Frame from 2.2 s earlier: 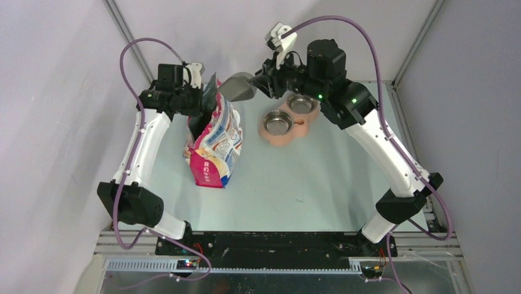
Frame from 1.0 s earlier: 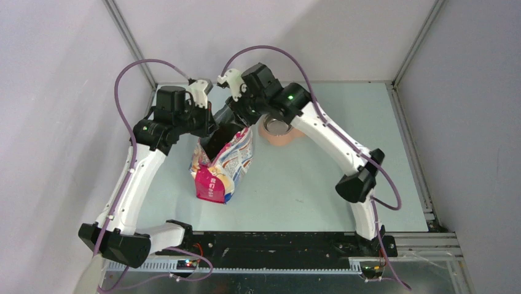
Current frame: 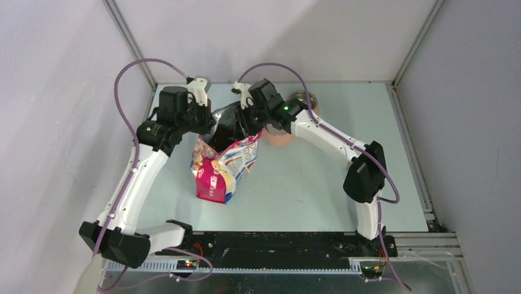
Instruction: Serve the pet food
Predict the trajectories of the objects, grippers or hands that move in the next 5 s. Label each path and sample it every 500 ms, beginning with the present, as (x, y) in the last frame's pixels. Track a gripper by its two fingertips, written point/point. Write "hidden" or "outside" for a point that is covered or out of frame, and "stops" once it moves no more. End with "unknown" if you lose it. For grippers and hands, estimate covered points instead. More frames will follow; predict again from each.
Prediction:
metal scoop: (226, 136) (233, 128) (239, 122) (240, 119) (243, 118) (251, 109) (282, 88) (308, 84) (319, 94) (320, 97) (316, 92)
robot's left gripper: (215, 122)/(215, 122) (209, 118)/(209, 118) (210, 120)/(210, 120) (210, 121)/(210, 121) (210, 120)/(210, 120) (207, 119)/(207, 119) stops
robot's right gripper: (234, 137)/(237, 135) (244, 117)/(248, 118) (255, 109)/(258, 111) (259, 102)/(260, 105) (265, 106)/(266, 110) (271, 97)/(272, 101) (302, 80)/(302, 84) (330, 79)/(330, 83) (337, 90)/(338, 94) (337, 84)/(340, 86) (324, 85)/(328, 85)

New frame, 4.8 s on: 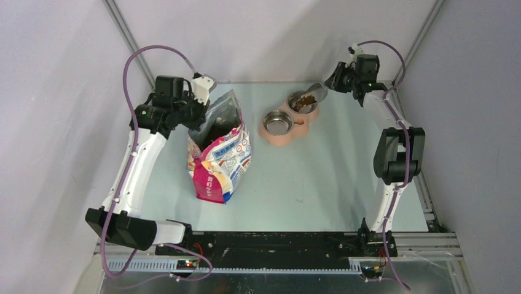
metal scoop: (315, 94) (318, 88) (302, 84) (264, 94) (239, 108) (229, 121) (222, 127) (220, 133) (219, 138) stops
robot's left gripper: (205, 120)/(205, 120) (206, 121)/(206, 121) (201, 118)/(212, 123) (188, 128)/(202, 131) (196, 125)/(202, 126) (199, 124)/(199, 124) (201, 124)/(201, 124) (198, 125)/(198, 125) (199, 125)/(199, 125) (201, 125)/(201, 125) (203, 126)/(203, 126)
robot's right gripper: (326, 83)/(330, 84) (322, 86)/(327, 85) (324, 71)/(329, 70) (279, 85)/(284, 80) (247, 97)/(251, 92) (240, 104)/(244, 100) (231, 115)/(235, 111) (229, 121)/(233, 117) (226, 136)/(229, 133) (220, 143)/(224, 140) (217, 141)/(220, 139)

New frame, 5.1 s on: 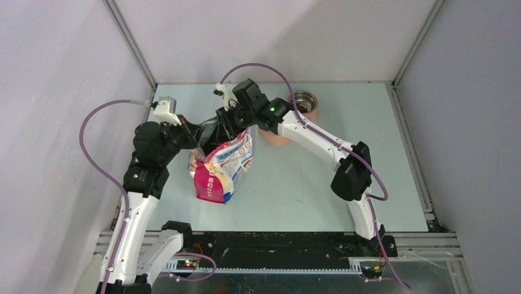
metal scoop: (218, 140) (218, 135) (218, 130) (225, 122) (231, 118) (234, 120) (236, 120) (233, 119) (239, 115) (263, 101) (298, 100)
robot's left gripper: (204, 126)/(204, 126) (202, 123)/(202, 123) (201, 128)/(201, 128) (200, 130)/(200, 130) (199, 127)/(199, 127) (199, 126)/(199, 126) (199, 126)/(199, 126) (198, 124)/(198, 124) (196, 123)/(196, 123) (193, 122)/(193, 122) (192, 125)/(192, 125)
robot's right gripper: (216, 141)/(220, 139) (218, 134)/(222, 133) (221, 121)/(225, 122) (240, 98)/(243, 100) (247, 100)/(251, 101) (249, 104)/(253, 104) (255, 107)/(258, 109) (256, 106)/(257, 110) (260, 102)/(261, 106) (282, 91)/(282, 95) (318, 92)/(318, 96)

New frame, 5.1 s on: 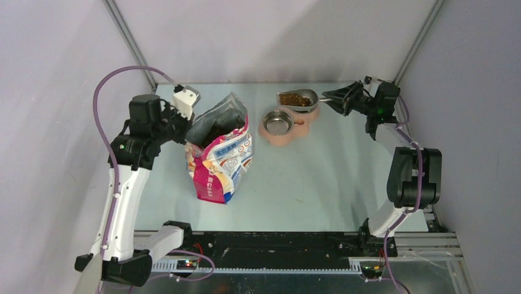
metal scoop: (301, 100) (307, 106) (304, 116) (298, 115) (297, 113) (294, 110) (301, 104) (309, 94) (276, 97) (239, 112) (225, 125)
robot's left gripper: (192, 125)/(192, 125) (191, 128)/(191, 128) (192, 128)/(192, 128) (192, 129)/(192, 129) (192, 130)/(192, 130) (193, 134)/(193, 134) (190, 123)/(203, 130) (193, 107)/(206, 113) (200, 121)/(200, 121) (204, 124)/(204, 124) (205, 125)/(205, 125)
robot's right gripper: (322, 94)/(321, 98) (326, 101)/(327, 104) (321, 108)/(323, 111) (311, 106)/(314, 108) (301, 106)/(305, 107) (294, 106)/(299, 105) (302, 100)/(307, 99) (330, 91)/(335, 90) (284, 88)/(288, 83) (234, 99)/(237, 94) (228, 116)/(231, 111)

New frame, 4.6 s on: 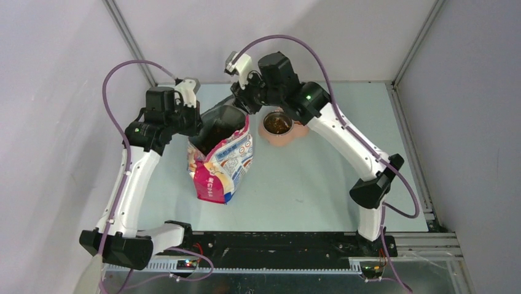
metal scoop: (233, 116) (222, 128) (221, 132) (219, 136) (220, 135) (222, 131) (232, 120) (239, 115) (241, 116) stops
robot's right gripper: (234, 103)/(237, 98) (229, 123)/(232, 119) (229, 129)/(232, 125) (227, 138)/(230, 134) (219, 141)/(222, 139) (224, 129)/(227, 128) (249, 98)/(252, 99) (258, 99)/(260, 102) (256, 100)/(259, 101) (256, 102)/(259, 103) (262, 98)/(264, 100)

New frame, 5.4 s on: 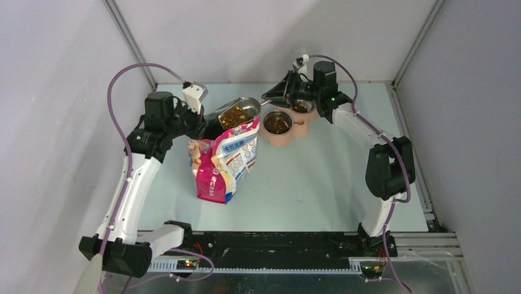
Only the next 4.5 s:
metal scoop: (243, 112) (243, 112) (263, 96) (295, 84) (314, 87) (320, 93) (325, 96) (324, 95) (319, 92) (324, 75)
robot's left gripper: (208, 123)/(208, 123) (207, 123)/(207, 123) (206, 123)/(206, 123) (206, 123)/(206, 123) (206, 123)/(206, 123) (206, 126)/(206, 126) (205, 129)/(205, 129) (206, 132)/(206, 132) (207, 134)/(207, 134) (207, 136)/(207, 136)
robot's right gripper: (263, 96)/(264, 99) (264, 99)/(265, 103) (285, 86)/(286, 90) (316, 78)/(316, 82) (336, 82)/(336, 85) (340, 92)/(342, 95) (340, 87)/(343, 90) (335, 84)/(339, 86) (324, 83)/(328, 83) (329, 66)/(334, 65)

